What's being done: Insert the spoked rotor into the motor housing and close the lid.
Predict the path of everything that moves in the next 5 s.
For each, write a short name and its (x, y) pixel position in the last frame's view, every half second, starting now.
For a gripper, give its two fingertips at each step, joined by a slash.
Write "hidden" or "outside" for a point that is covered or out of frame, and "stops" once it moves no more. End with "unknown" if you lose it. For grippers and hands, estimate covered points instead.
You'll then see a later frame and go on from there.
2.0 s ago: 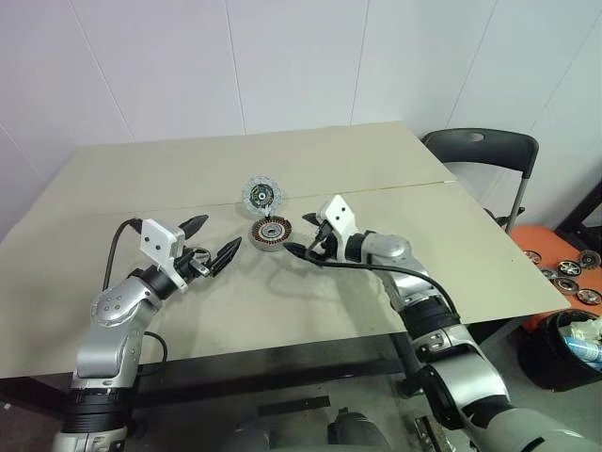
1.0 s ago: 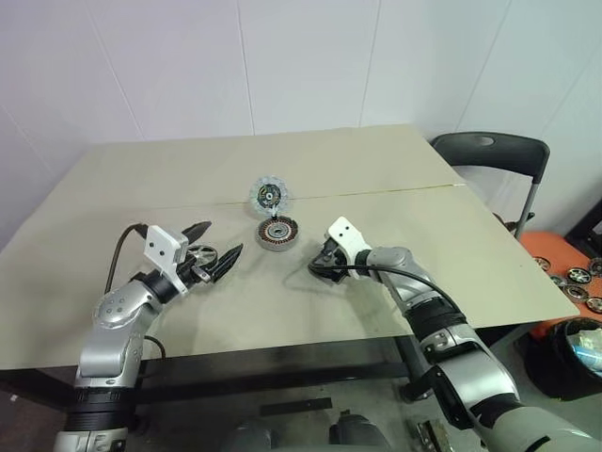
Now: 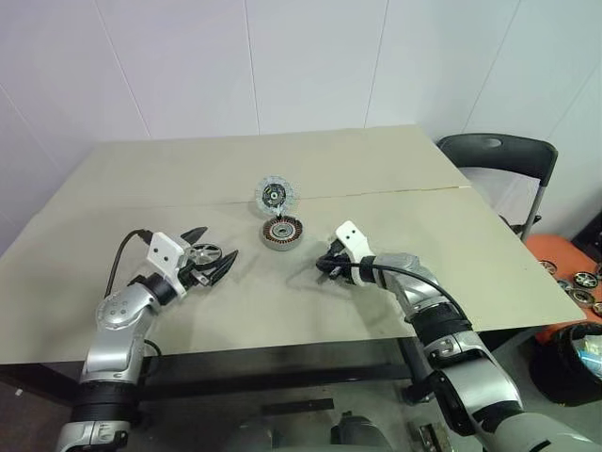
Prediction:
spoked rotor: (202, 256) (201, 256) (198, 258) (194, 259) (193, 258) (191, 258) stops
motor housing with copper coils: (282, 233) (281, 232) (277, 233) (273, 234) (272, 233) (270, 233) (267, 233) (266, 233) (267, 234) (275, 237) (274, 237)
round grey motor lid: (274, 195) (272, 193) (269, 195) (263, 196) (262, 195) (261, 194) (257, 194) (256, 192) (258, 194) (278, 199) (273, 195)
right gripper: (316, 265)/(326, 254) (327, 258)/(333, 247) (324, 256)/(329, 246) (317, 252)/(320, 244) (298, 243)/(300, 235) (274, 232)/(277, 225) (255, 230)/(258, 221) (257, 239)/(260, 231) (258, 251)/(261, 244) (256, 275)/(256, 270) (249, 259)/(249, 253)

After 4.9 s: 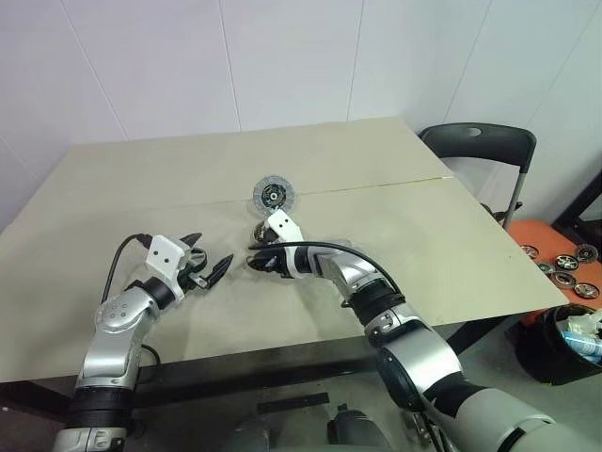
left gripper: (201, 234)/(233, 254) (203, 240)/(234, 260) (207, 240)/(237, 261) (211, 237)/(241, 258) stops
right gripper: (247, 264)/(247, 258) (256, 238)/(258, 231) (258, 234)/(260, 227) (259, 224)/(260, 218) (260, 221)/(262, 215) (262, 221)/(264, 215) (262, 224)/(264, 217) (263, 225)/(266, 218) (257, 234)/(261, 225) (254, 249)/(257, 239) (253, 246)/(257, 236)

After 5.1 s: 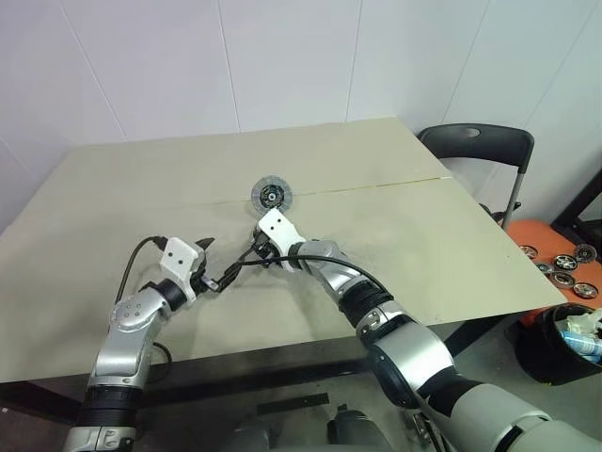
motor housing with copper coils: (273, 237) (273, 237) (273, 237) (276, 237) (283, 238) (280, 240) (271, 250) (265, 265) (270, 268) stops
round grey motor lid: (272, 196) (272, 196) (272, 196) (278, 196) (300, 199) (296, 199) (284, 207) (275, 219) (277, 222) stops
left gripper: (214, 238)/(244, 259) (213, 238)/(242, 259) (208, 235)/(238, 255) (186, 234)/(217, 254) (182, 235)/(215, 255) (183, 232)/(216, 252) (184, 232)/(217, 252) stops
right gripper: (253, 245)/(257, 234) (254, 244)/(257, 233) (256, 247)/(260, 237) (258, 250)/(263, 240) (261, 248)/(266, 239) (260, 251)/(264, 241) (257, 259)/(260, 246) (258, 269)/(260, 255) (251, 269)/(255, 253) (244, 268)/(250, 251) (260, 269)/(262, 255)

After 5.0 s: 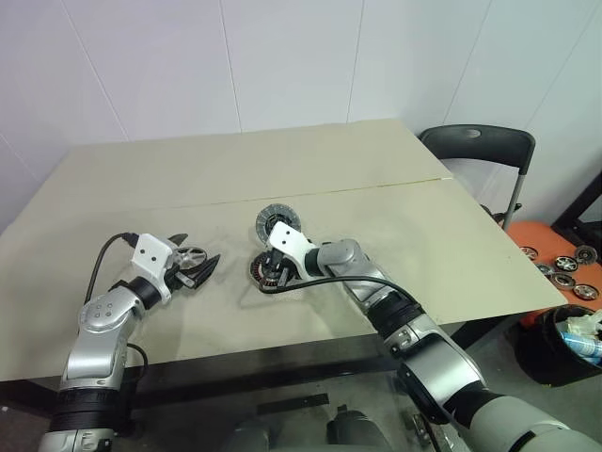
spoked rotor: (187, 259) (191, 258) (195, 258) (192, 260) (198, 257) (201, 255) (206, 254) (210, 253) (217, 249) (219, 247) (219, 252)
motor housing with copper coils: (272, 270) (276, 270) (278, 271) (278, 271) (284, 271) stops
round grey motor lid: (278, 225) (282, 225) (285, 227) (284, 227) (291, 226) stops
left gripper: (187, 234)/(220, 254) (189, 234)/(222, 254) (188, 233)/(221, 250) (161, 270)/(192, 273) (186, 273)/(190, 276) (206, 251)/(208, 258) (206, 251)/(207, 258) (206, 250)/(207, 257) (219, 244)/(218, 253) (229, 243)/(228, 251) (226, 245)/(226, 253)
right gripper: (260, 269)/(262, 255) (277, 267)/(279, 253) (279, 266)/(281, 253) (280, 244)/(283, 239) (287, 248)/(289, 242) (284, 254)/(286, 250) (288, 254)/(290, 249) (292, 253)/(294, 249) (306, 251)/(308, 246) (315, 250)/(316, 246) (315, 251)/(315, 247)

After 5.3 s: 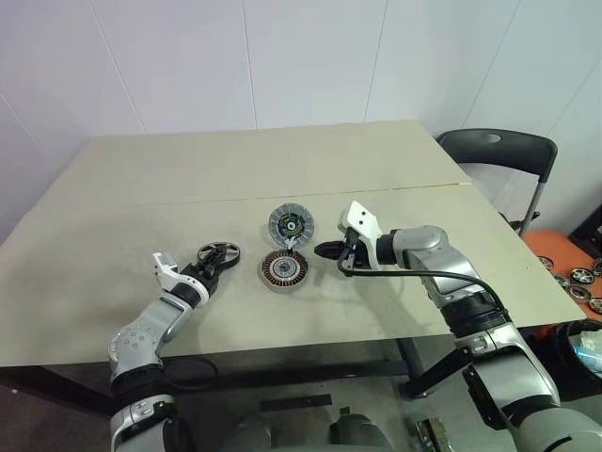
spoked rotor: (218, 255) (231, 251) (251, 246) (274, 241) (277, 248) (280, 255) (276, 257) (259, 249) (247, 240) (241, 237) (240, 237)
left gripper: (225, 246)/(225, 254) (238, 245)/(238, 253) (256, 243)/(256, 250) (277, 242)/(277, 249) (282, 245)/(281, 252) (286, 247)/(284, 255) (287, 250)/(285, 258) (275, 255)/(274, 262) (267, 243)/(269, 247) (214, 216)/(217, 218) (195, 235)/(227, 253)
right gripper: (314, 251)/(315, 248) (316, 253)/(317, 249) (319, 255)/(320, 252) (320, 257)/(321, 253) (320, 258)/(321, 254) stops

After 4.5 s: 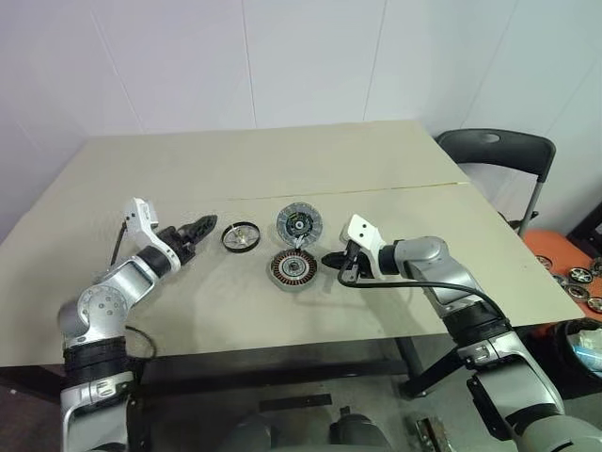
spoked rotor: (241, 237) (240, 237) (243, 236) (242, 237) (238, 240) (232, 240) (234, 217) (248, 190) (265, 212) (285, 237) (298, 250)
round grey motor lid: (299, 224) (298, 224) (300, 224) (298, 225) (293, 227) (292, 228) (290, 227) (286, 225) (292, 224) stops
left gripper: (214, 216)/(217, 218) (195, 235)/(227, 253) (212, 233)/(239, 254) (229, 233)/(243, 257) (232, 236)/(240, 260) (231, 241)/(238, 258) (238, 221)/(242, 230) (253, 187)/(256, 194) (260, 203)/(264, 210) (277, 223)/(281, 230) (292, 235)/(296, 242)

